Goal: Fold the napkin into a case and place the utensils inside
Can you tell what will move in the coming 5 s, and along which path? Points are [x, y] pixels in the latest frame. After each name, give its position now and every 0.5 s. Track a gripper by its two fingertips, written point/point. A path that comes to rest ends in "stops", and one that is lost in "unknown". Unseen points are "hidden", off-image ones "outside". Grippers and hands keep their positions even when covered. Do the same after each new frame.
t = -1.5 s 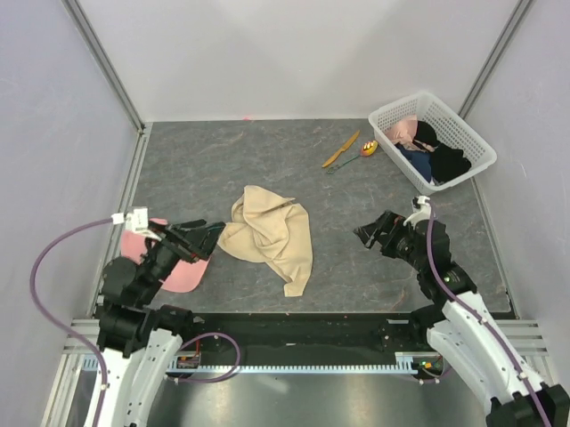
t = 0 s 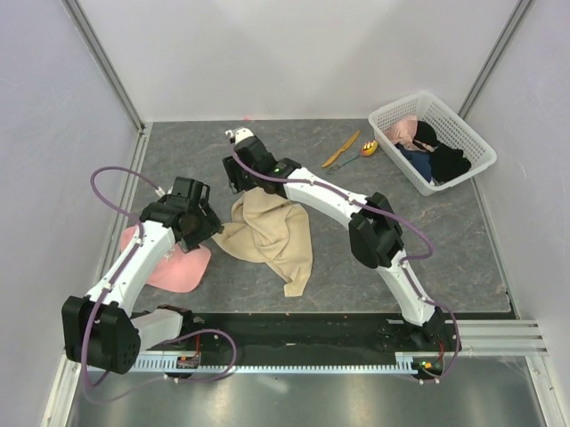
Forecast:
beige cloth napkin: [272, 234] [262, 203] [253, 172] [264, 107] [303, 227] [306, 244] [303, 246] [303, 246] [293, 248] [288, 235] [290, 220]
robot's left gripper: [199, 245]/[220, 231] [212, 244]/[223, 237] [210, 201]/[210, 201] [181, 126]/[181, 126] [225, 241]/[225, 241] [226, 265]/[231, 259] [231, 219]/[235, 216] [277, 183]/[279, 182] [262, 196]/[262, 196] [236, 210]/[236, 210] [235, 199]/[235, 199]
robot's right gripper: [232, 184]/[247, 177] [244, 190]/[251, 187] [258, 161]/[258, 161] [327, 40]/[327, 40] [355, 222]/[355, 222] [355, 231]/[378, 229] [314, 199]/[336, 196] [309, 197]/[322, 196] [320, 197]/[320, 197] [317, 158]/[317, 158] [306, 133]/[323, 131]

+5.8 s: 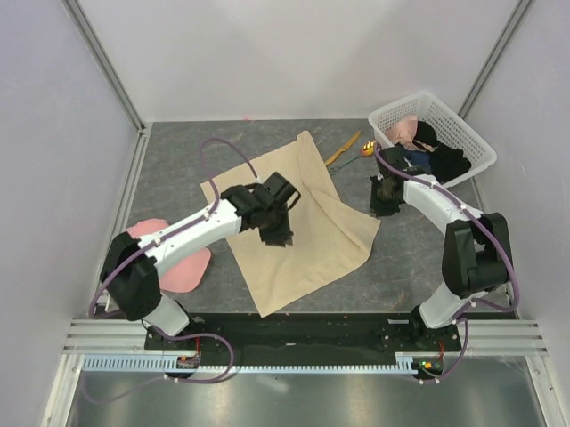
beige cloth napkin: [289, 220] [289, 220] [298, 221] [301, 222] [298, 225] [297, 227] [299, 225] [297, 221] stops
robot's left gripper: [285, 243]/[290, 242] [263, 238]/[266, 236] [251, 230]/[254, 229] [248, 219]/[249, 218] [243, 231]/[244, 231] [243, 232]/[243, 231] [237, 229]/[238, 229] [237, 214]/[238, 214] [233, 207]/[240, 204] [238, 271]/[251, 268] [241, 292]/[255, 293]
robot's right gripper: [372, 214]/[375, 215] [376, 226]/[376, 226] [406, 232]/[406, 232] [335, 169]/[348, 171] [298, 156]/[302, 157] [296, 159]/[299, 160] [324, 126]/[330, 127] [374, 179]/[393, 186] [396, 221]/[407, 226] [395, 234]/[403, 238] [394, 235]/[402, 239]

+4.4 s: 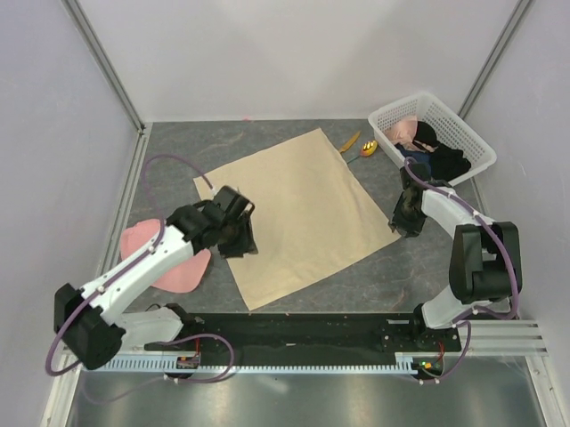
beige cloth napkin: [295, 217] [295, 217] [295, 217] [296, 218] [299, 219] [301, 219] [300, 217] [307, 222] [321, 235] [334, 247] [317, 229]
robot's left gripper: [243, 254]/[256, 250] [240, 288]/[255, 287] [240, 292]/[253, 292] [240, 292]/[259, 295] [253, 297]/[268, 304] [260, 298]/[274, 306] [269, 305]/[270, 305] [282, 260]/[282, 260] [243, 241]/[243, 241] [247, 183]/[247, 183] [232, 171]/[232, 171]
robot's right gripper: [395, 231]/[405, 235] [395, 236]/[402, 239] [394, 234]/[402, 238] [397, 233]/[398, 234] [405, 231]/[405, 231] [403, 232]/[403, 232] [402, 231]/[402, 231] [411, 187]/[411, 187] [476, 153]/[476, 153] [436, 130]/[436, 130] [366, 148]/[366, 148]

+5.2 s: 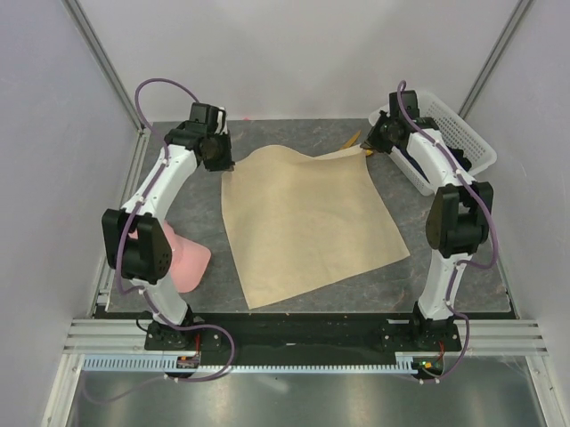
beige cloth napkin: [308, 220] [309, 225] [318, 239] [319, 246] [319, 246] [318, 246] [306, 221] [305, 220] [312, 234] [313, 239] [314, 241]
robot's left gripper: [233, 168]/[233, 168] [237, 177]/[237, 177] [258, 243]/[258, 243] [247, 273]/[247, 273] [250, 281]/[250, 281] [250, 248]/[250, 248] [218, 166]/[218, 166] [222, 172]/[222, 172] [246, 242]/[246, 242] [240, 260]/[240, 260] [245, 275]/[245, 275]
robot's right gripper: [364, 146]/[364, 146] [373, 155]/[373, 155] [399, 199]/[399, 199] [404, 237]/[404, 237] [405, 242]/[405, 242] [398, 216]/[398, 216] [378, 148]/[378, 148] [375, 140]/[375, 140] [388, 200]/[388, 200] [398, 226]/[398, 226] [397, 240]/[397, 240]

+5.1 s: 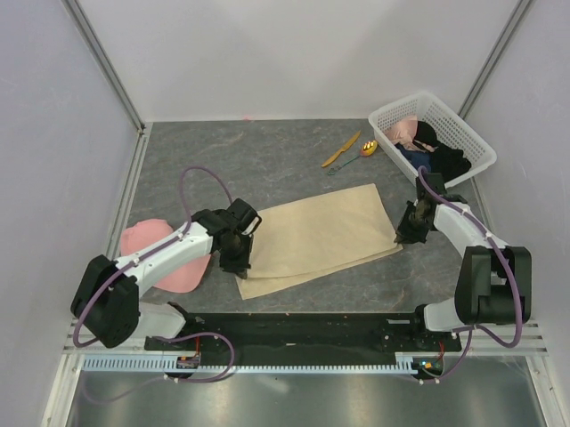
robot's left gripper: [245, 276]/[245, 276] [248, 281]/[248, 281] [251, 283]/[251, 283] [252, 285]/[252, 285] [254, 296]/[254, 296] [255, 302]/[255, 302] [256, 307]/[256, 307] [257, 310]/[257, 310] [263, 279]/[270, 279] [262, 245]/[264, 244] [258, 216]/[265, 216]
robot's right gripper: [397, 241]/[397, 241] [398, 242]/[398, 242] [400, 243]/[400, 243] [403, 235]/[403, 235] [401, 240]/[401, 240] [400, 243]/[400, 243] [400, 243]/[400, 243] [388, 223]/[400, 227] [355, 231]/[364, 233] [374, 237]/[379, 239] [370, 233]/[378, 234]

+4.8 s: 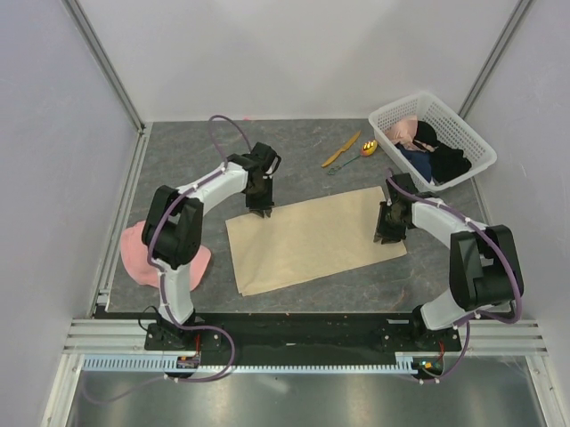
robot's left gripper: [265, 216]/[269, 215] [235, 270]/[245, 266] [235, 297]/[243, 293] [235, 291]/[241, 288] [239, 289]/[241, 288] [244, 283]/[244, 283] [245, 296]/[245, 296] [250, 289]/[250, 289] [252, 289]/[252, 289] [250, 298]/[250, 298] [238, 299]/[251, 291]
robot's right gripper: [375, 240]/[380, 241] [335, 223]/[345, 224] [334, 231]/[345, 232] [339, 233]/[349, 234] [340, 232]/[351, 233] [345, 235]/[356, 236] [339, 237]/[351, 238] [307, 267]/[322, 263] [393, 234]/[407, 239] [402, 243]/[412, 247] [402, 245]/[407, 247]

